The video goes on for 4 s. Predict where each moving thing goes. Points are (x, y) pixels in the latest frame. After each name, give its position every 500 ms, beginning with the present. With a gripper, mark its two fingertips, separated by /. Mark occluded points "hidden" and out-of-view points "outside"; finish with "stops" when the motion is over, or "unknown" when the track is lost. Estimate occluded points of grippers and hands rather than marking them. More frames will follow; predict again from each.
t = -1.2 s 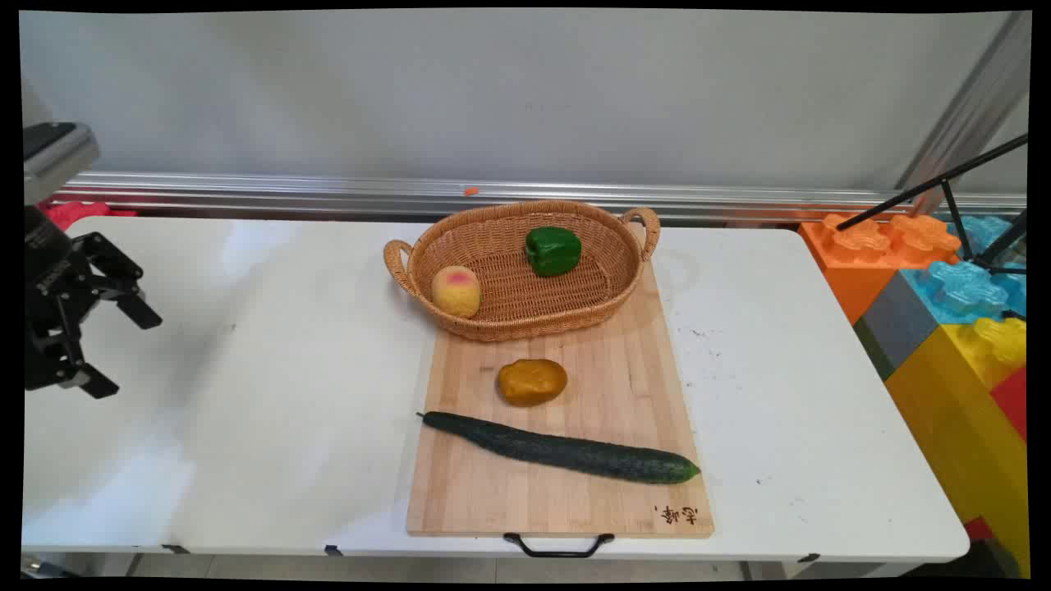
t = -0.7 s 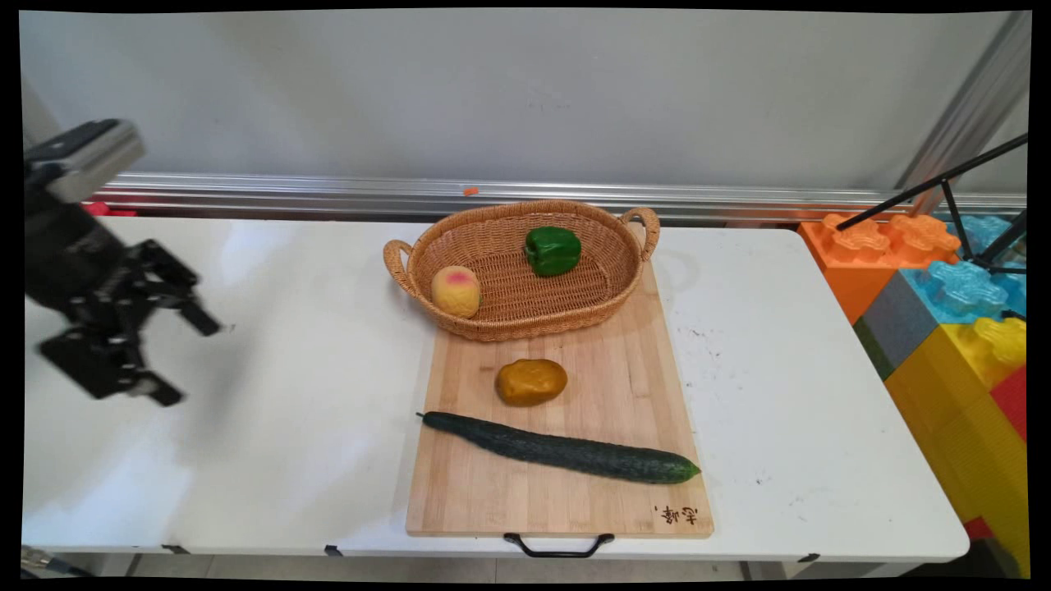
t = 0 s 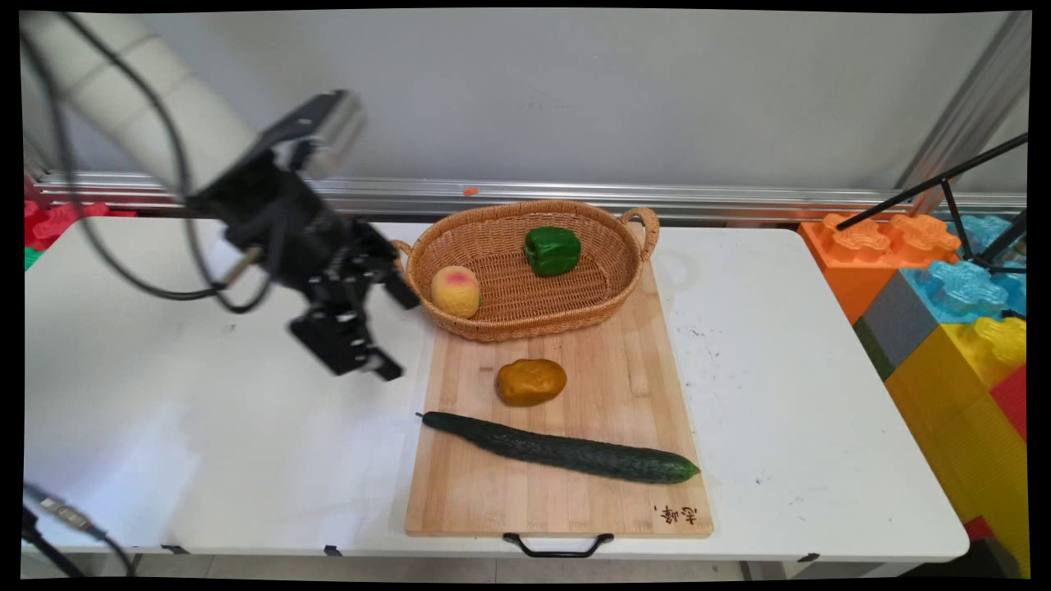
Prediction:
brown potato: (530, 382) (530, 382) (530, 382) (532, 384) (535, 386) (541, 380) (556, 330) (545, 258) (505, 237)
black robot gripper: (412, 304)/(396, 374) (472, 302)/(464, 368) (499, 325)/(500, 387) (515, 344)/(520, 400) (528, 355)/(532, 405) (543, 357)/(546, 402) (556, 308)/(561, 353) (547, 238)/(557, 278) (509, 222)/(516, 251)

